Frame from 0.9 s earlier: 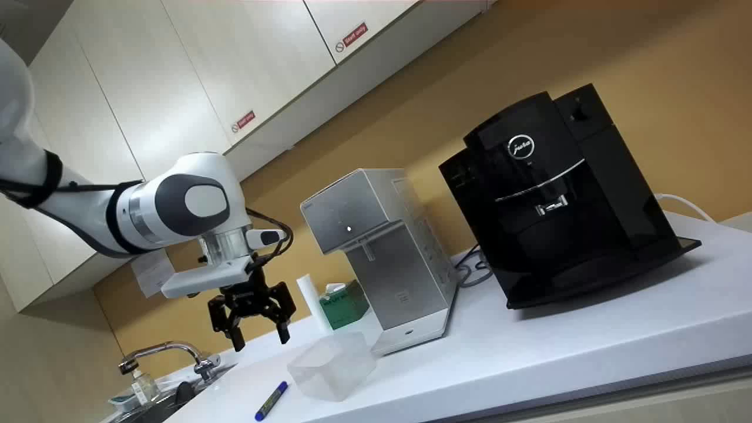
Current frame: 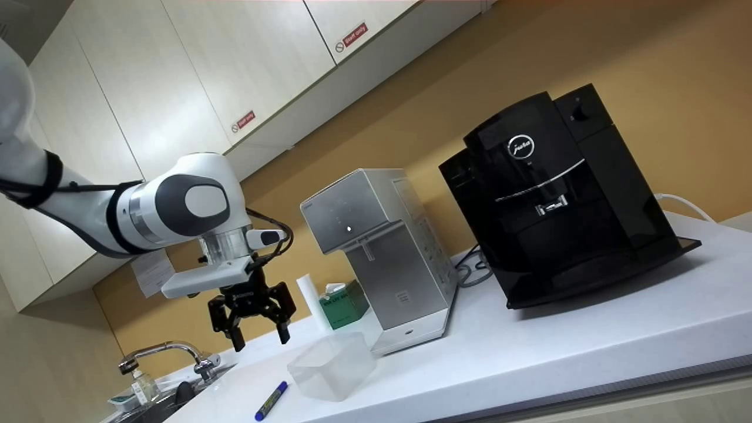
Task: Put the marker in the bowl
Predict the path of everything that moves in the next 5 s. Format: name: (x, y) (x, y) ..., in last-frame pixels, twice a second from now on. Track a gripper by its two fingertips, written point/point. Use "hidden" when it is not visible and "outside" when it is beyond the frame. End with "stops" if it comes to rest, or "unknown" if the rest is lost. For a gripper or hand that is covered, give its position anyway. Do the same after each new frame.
gripper: (285, 341)/(243, 349) (282, 348)/(239, 358) (272, 365)/(230, 382) (265, 371)/(227, 388) (263, 371)/(226, 389) (263, 377)/(228, 394) (271, 378)/(241, 396) (271, 384)/(243, 401) (273, 391)/(245, 404) (278, 392)/(250, 405) (278, 398)/(261, 405)

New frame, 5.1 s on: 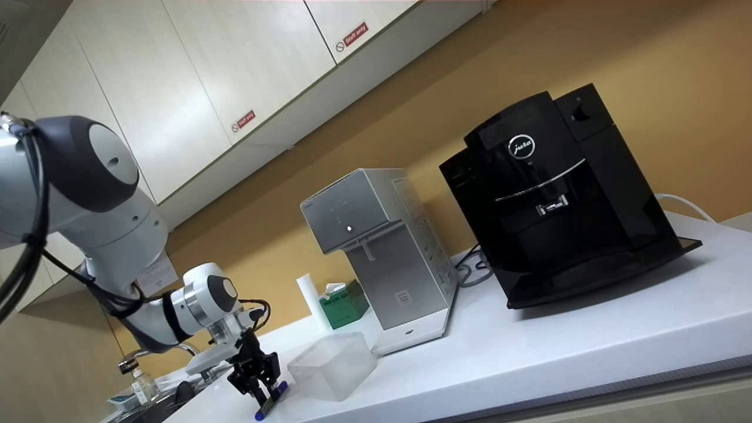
blue marker: (271, 401) (275, 371) (278, 341) (281, 315) (281, 328) (283, 338) (292, 336) (314, 322) (320, 325) (325, 330) (326, 340)
gripper: (277, 399)/(264, 404) (274, 398)/(268, 401) (266, 359)/(260, 361) (286, 310)/(281, 312) (290, 321)/(284, 323) (292, 338)/(286, 340) (294, 339)/(288, 340) (320, 319)/(314, 322) (328, 319)/(321, 322) (331, 329)/(324, 331) (335, 342)/(327, 345)

